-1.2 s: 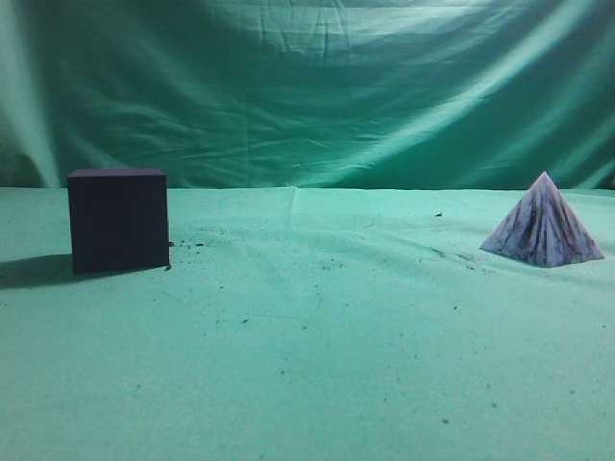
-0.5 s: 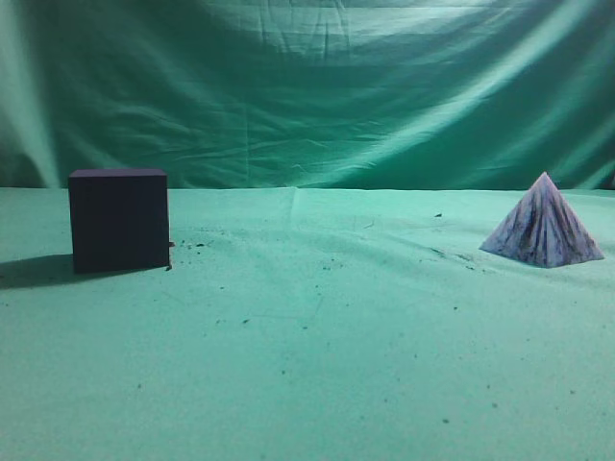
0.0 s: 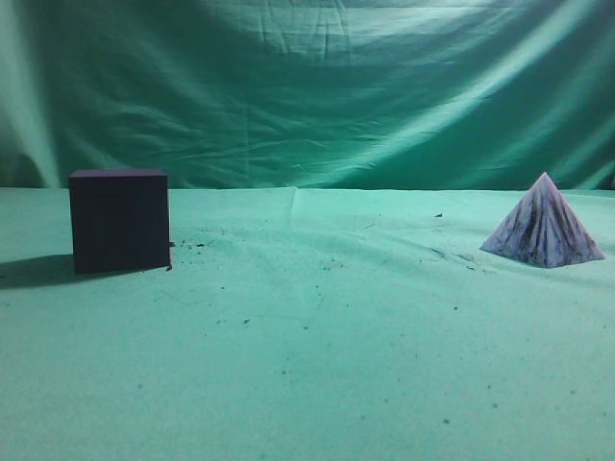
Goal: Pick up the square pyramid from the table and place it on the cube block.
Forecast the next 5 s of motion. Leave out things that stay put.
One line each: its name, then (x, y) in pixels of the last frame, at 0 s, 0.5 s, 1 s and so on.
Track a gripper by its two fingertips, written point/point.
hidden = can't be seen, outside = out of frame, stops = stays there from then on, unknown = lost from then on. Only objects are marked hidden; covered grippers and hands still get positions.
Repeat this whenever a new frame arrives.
marbled square pyramid: (543, 227) (543, 227) (543, 227) (543, 227) (542, 227) (541, 227) (556, 220) (419, 62) (122, 75) (100, 111) (101, 136)
black robot gripper: outside outside outside outside (513, 180)/(588, 174) (506, 259)/(581, 243) (537, 252)/(592, 237) (395, 88)/(458, 74) (86, 98)/(169, 95) (44, 128)/(160, 124) (32, 150)/(171, 144)

